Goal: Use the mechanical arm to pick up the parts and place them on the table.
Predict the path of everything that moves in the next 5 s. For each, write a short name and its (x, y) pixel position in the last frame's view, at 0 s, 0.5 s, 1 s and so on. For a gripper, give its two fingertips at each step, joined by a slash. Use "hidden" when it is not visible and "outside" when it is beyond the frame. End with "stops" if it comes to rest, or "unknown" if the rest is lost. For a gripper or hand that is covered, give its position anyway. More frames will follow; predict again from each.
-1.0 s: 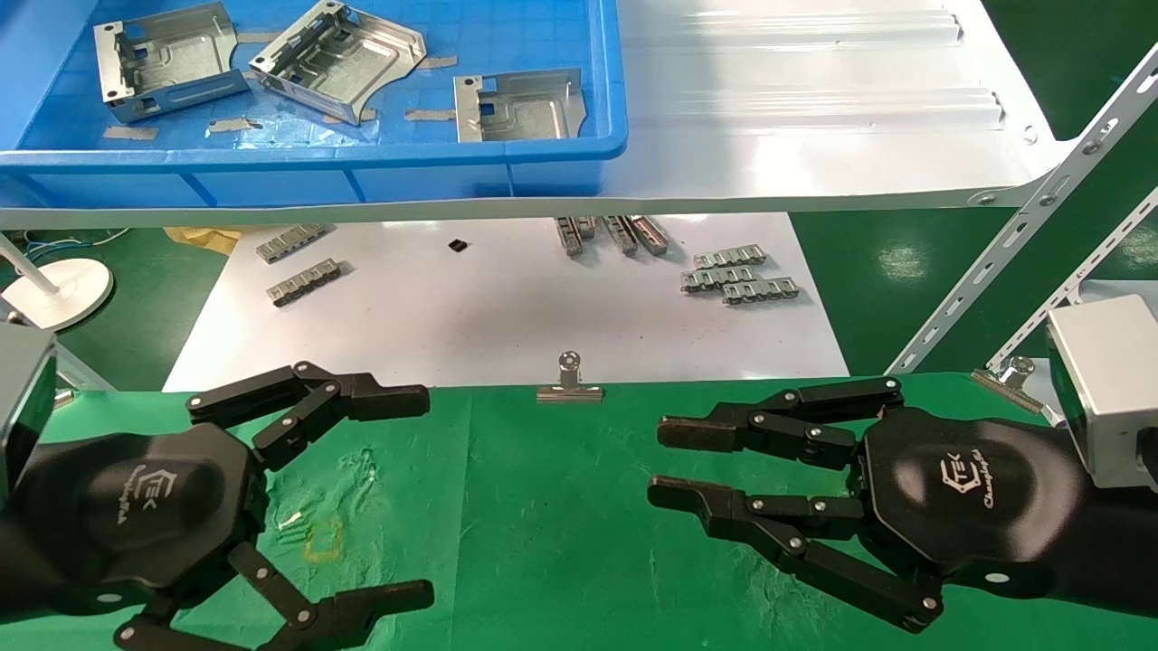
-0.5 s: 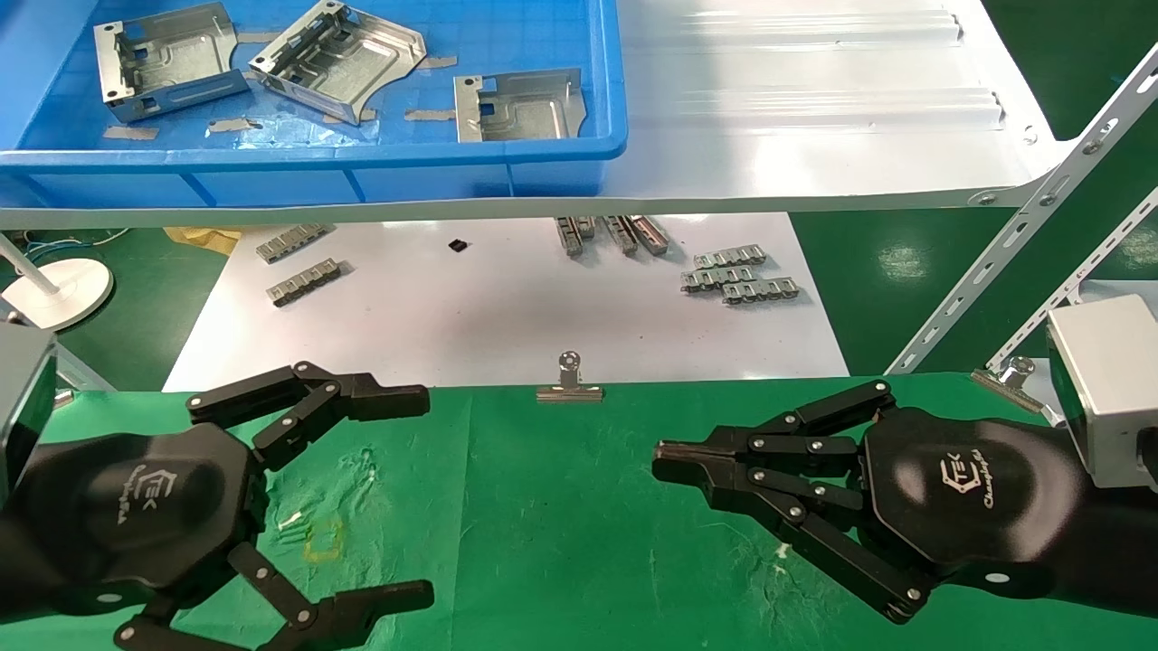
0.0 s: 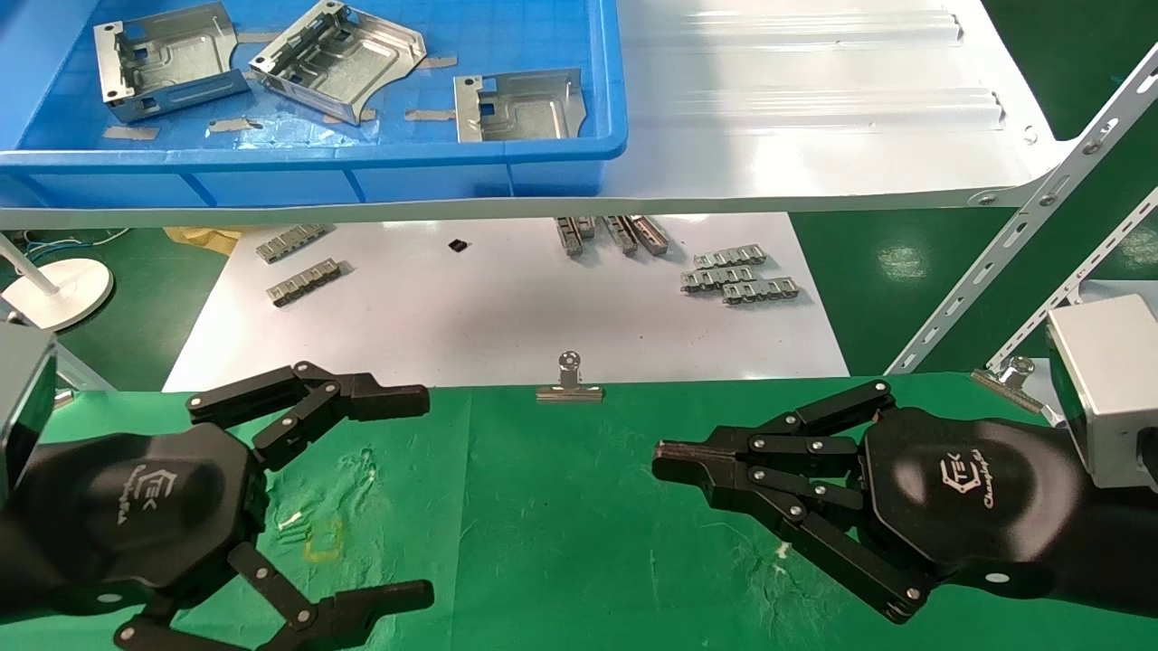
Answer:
stamped silver metal bracket: (337, 61) (337, 61) (337, 61) (337, 61) (337, 61) (335, 61) (329, 58) (327, 18) (374, 45) (361, 222) (340, 396)
robot's left gripper: (409, 586)/(407, 425) (408, 583)/(407, 422) (405, 306)/(373, 186) (391, 27)/outside (357, 47)/outside (346, 53)/(290, 16) (326, 36)/(296, 17) outside outside (397, 135)/(393, 116) (366, 347)/(366, 333)
robot's right gripper: (654, 466)/(655, 457) (654, 466)/(655, 457) (654, 466)/(655, 457) (654, 475)/(657, 449) (658, 511)/(667, 420) (674, 550)/(686, 394) (683, 565)/(695, 385) stops

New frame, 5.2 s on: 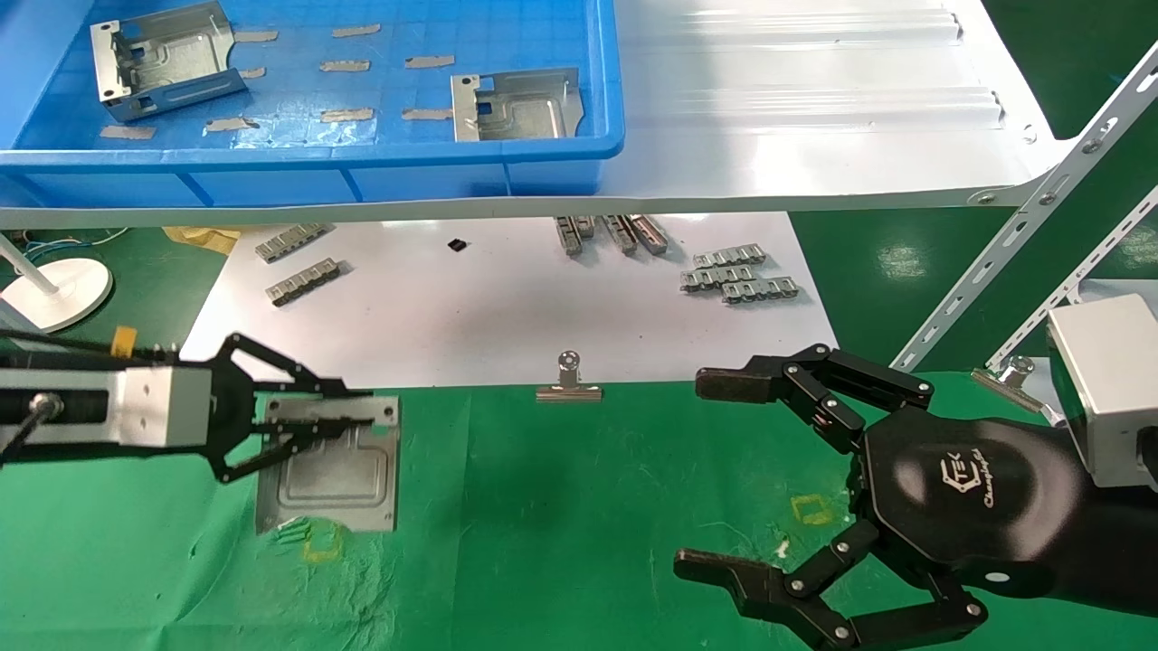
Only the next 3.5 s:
stamped silver metal bracket: (329, 465) (321, 511) stops
robot's left gripper: (356, 409)/(357, 395) (342, 478)/(344, 466) (343, 474)/(345, 453) (345, 471)/(339, 423) (347, 482)/(337, 405) (372, 475)/(357, 384) (392, 476)/(376, 374) (404, 510)/(392, 386)

